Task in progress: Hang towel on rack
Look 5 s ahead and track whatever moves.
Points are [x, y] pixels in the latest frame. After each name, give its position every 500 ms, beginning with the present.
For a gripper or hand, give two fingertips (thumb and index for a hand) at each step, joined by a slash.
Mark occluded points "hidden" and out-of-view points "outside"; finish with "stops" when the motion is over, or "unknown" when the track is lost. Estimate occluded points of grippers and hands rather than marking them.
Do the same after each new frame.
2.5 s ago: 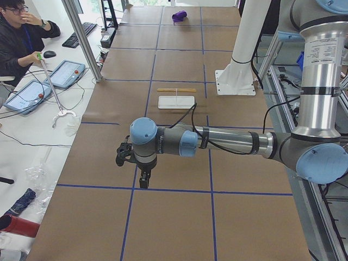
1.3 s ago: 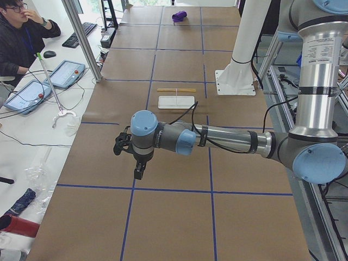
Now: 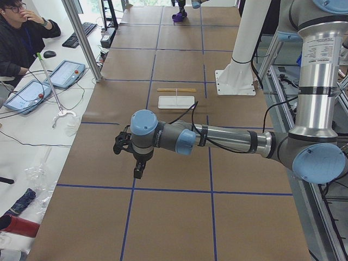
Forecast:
purple towel: [179, 17] [178, 17] [174, 14] [169, 11] [164, 15] [158, 20] [156, 26] [160, 30] [164, 29] [170, 32] [175, 35]
robot's left gripper: [140, 176]/[146, 158] [139, 175]/[146, 157] [139, 175]/[146, 157] [136, 170]/[143, 152] [133, 149]/[138, 133] [135, 120]/[139, 105] [147, 99]/[146, 84] [152, 82]/[147, 68] [160, 70]/[153, 56] [166, 60]/[159, 47] [168, 57]/[160, 44]
robot's right gripper: [184, 19]/[182, 14] [183, 19]/[182, 16] [178, 16]/[178, 15] [170, 3]/[170, 3] outside [155, 4]/[155, 4] [152, 17]/[153, 17] [158, 15]/[158, 16] [162, 15]/[163, 16] [168, 20]/[168, 21] [174, 24]/[174, 25]

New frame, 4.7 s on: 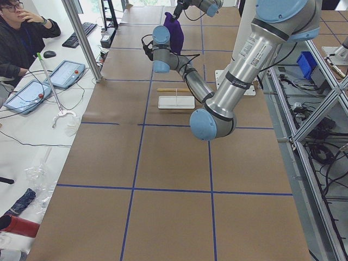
purple towel: [173, 34] [177, 35] [178, 36] [179, 36] [179, 36] [179, 40] [180, 44] [177, 50] [174, 57] [174, 62] [174, 67]
human hand on the right: [22, 17]/[17, 13] [22, 17]/[18, 13] [23, 17]/[19, 13] [24, 17]/[21, 13] [26, 17]/[23, 13] [31, 19]/[29, 15] [36, 20]/[34, 18] [38, 21]/[36, 18] [38, 21]/[36, 18] [34, 20]/[31, 16] [31, 19]/[27, 15]
robot's left gripper: [167, 58]/[160, 45] [168, 56]/[161, 43] [172, 54]/[164, 42] [174, 52]/[167, 40] [172, 49]/[169, 43] [171, 46]/[171, 45] [171, 45]/[171, 45] [171, 45]/[170, 45] [172, 45]/[171, 44] [174, 47]/[174, 47] [172, 51]/[172, 51]
robot's right gripper: [171, 23]/[171, 24] [175, 25]/[175, 26] [176, 26]/[176, 26] [176, 26]/[176, 26] [177, 25]/[176, 26] [177, 24]/[176, 25] [181, 17]/[178, 24] [184, 10]/[181, 18] [173, 4]/[171, 9] [164, 4]/[163, 5] [163, 5]/[162, 4]

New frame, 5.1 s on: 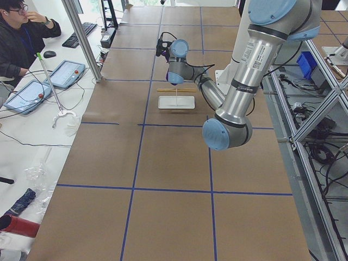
purple towel: [173, 69] [175, 74] [177, 80] [177, 82] [177, 85] [177, 86] [177, 87] [177, 89] [177, 91] [176, 94] [177, 97]
robot's left gripper: [171, 55]/[171, 54] [172, 64]/[172, 63] [174, 72]/[174, 72] [176, 82]/[176, 81] [177, 87]/[177, 87] [176, 90]/[177, 89] [175, 94]/[176, 93] [174, 97]/[174, 97] [173, 101]/[175, 94] [170, 106]/[173, 92] [159, 113]/[163, 98]

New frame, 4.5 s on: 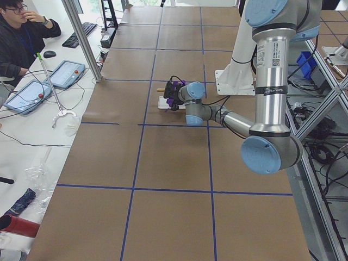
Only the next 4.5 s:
robot's left gripper: [170, 106]/[174, 92] [160, 112]/[164, 98] [148, 122]/[153, 109] [128, 136]/[138, 123] [124, 154]/[134, 140] [130, 180]/[139, 162] [137, 188]/[145, 169] [151, 195]/[157, 175] [155, 189]/[159, 170] [155, 188]/[158, 169]
robot's right gripper: [162, 8]/[163, 5] [164, 6]/[165, 2] [170, 3]/outside outside [175, 1]/outside [176, 2]/outside [178, 1]/outside stops

